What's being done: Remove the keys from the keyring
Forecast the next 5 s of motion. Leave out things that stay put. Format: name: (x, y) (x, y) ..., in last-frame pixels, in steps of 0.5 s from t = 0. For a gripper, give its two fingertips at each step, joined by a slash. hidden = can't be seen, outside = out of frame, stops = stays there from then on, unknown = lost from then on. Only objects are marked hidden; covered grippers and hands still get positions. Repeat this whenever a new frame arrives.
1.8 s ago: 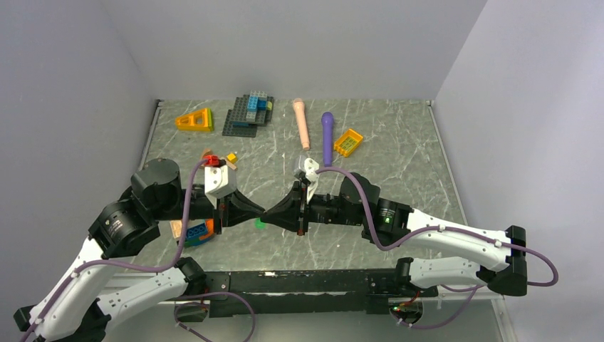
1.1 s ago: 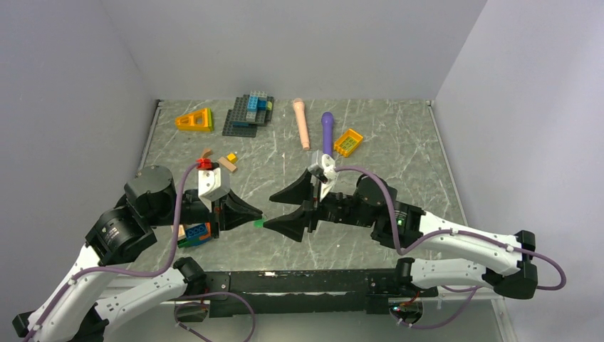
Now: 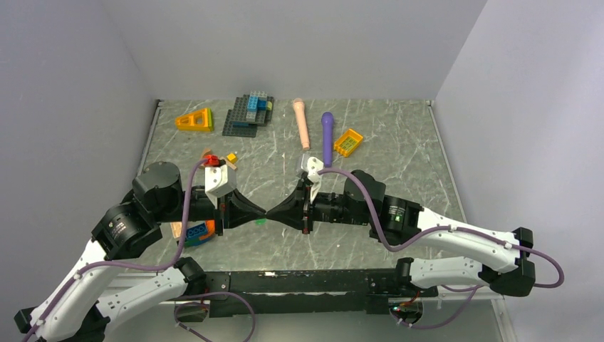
key with green tag: (261, 221) (262, 218) (262, 216) (261, 214) (262, 209) (262, 206) (264, 205) (268, 206) (286, 207) (301, 215) (309, 220)
small metal keyring: (266, 214) (267, 212) (267, 209) (267, 206) (266, 201) (264, 197) (254, 193) (244, 188) (249, 193) hidden (274, 204)
robot's left gripper: (265, 214)/(265, 214) (268, 211)/(268, 211) (267, 208)/(267, 208) (266, 203)/(266, 203) (268, 201)/(268, 201) (263, 194)/(263, 194) (255, 191)/(255, 191) (243, 183)/(243, 183) (245, 184)/(245, 184) (251, 206)/(257, 207) (240, 196)/(265, 200)
robot's right gripper: (267, 213)/(267, 213) (270, 211)/(270, 211) (269, 209)/(269, 209) (268, 206)/(268, 206) (270, 203)/(270, 203) (266, 198)/(266, 198) (261, 196)/(261, 196) (266, 196)/(266, 195) (286, 195)/(286, 195) (306, 210)/(306, 210) (310, 213)/(310, 213)

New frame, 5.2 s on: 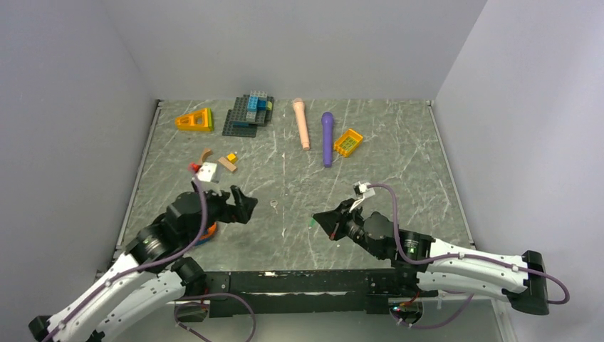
key with green tag: (312, 221) (326, 220) hidden hidden (314, 208) stops
robot's left gripper: (229, 194)/(255, 199) (188, 203)/(216, 206) stops
robot's right gripper: (315, 214)/(315, 214) (333, 212)/(333, 212) (332, 212)/(332, 212) (305, 195)/(329, 193) (299, 198)/(325, 193) (320, 189)/(346, 185) (352, 187)/(378, 189) (354, 194)/(378, 194) (359, 197)/(381, 197) (351, 205)/(373, 200) (341, 215)/(361, 204)

